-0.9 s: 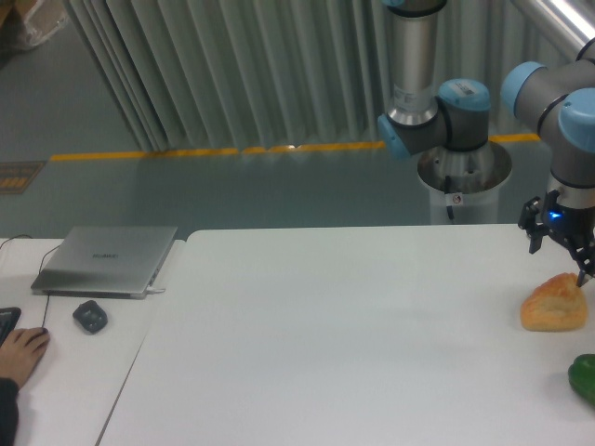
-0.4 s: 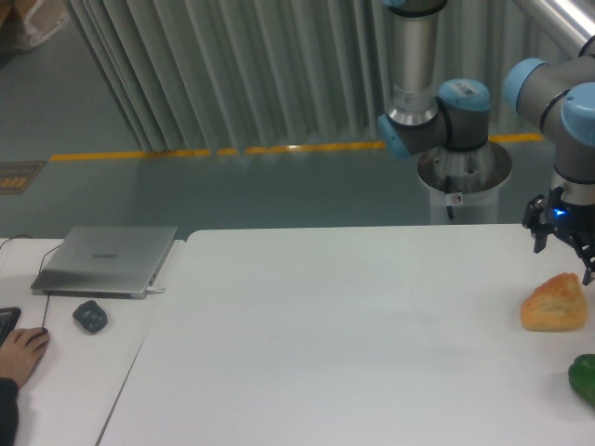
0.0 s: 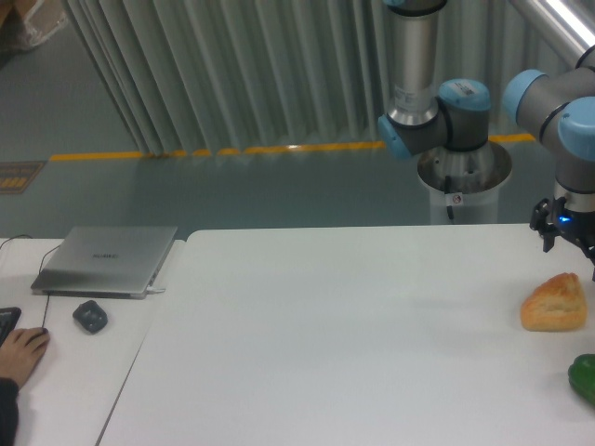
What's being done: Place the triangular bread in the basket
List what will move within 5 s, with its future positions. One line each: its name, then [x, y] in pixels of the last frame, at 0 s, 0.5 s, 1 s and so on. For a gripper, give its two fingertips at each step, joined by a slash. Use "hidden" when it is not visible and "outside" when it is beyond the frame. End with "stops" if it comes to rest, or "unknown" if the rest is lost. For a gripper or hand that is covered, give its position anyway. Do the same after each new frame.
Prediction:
gripper: outside/[552, 249] outside/[551, 248] [584, 289]/[539, 263] [588, 308]/[545, 280] [581, 311]/[540, 283] [568, 304]/[554, 294] [571, 299]/[563, 294] outside outside outside outside

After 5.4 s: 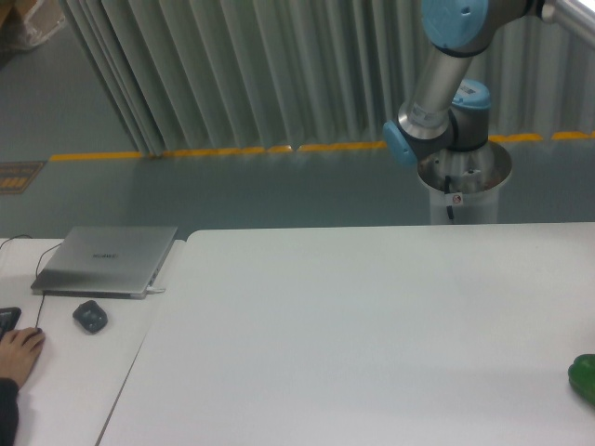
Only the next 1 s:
gripper: outside outside outside/[589, 306]

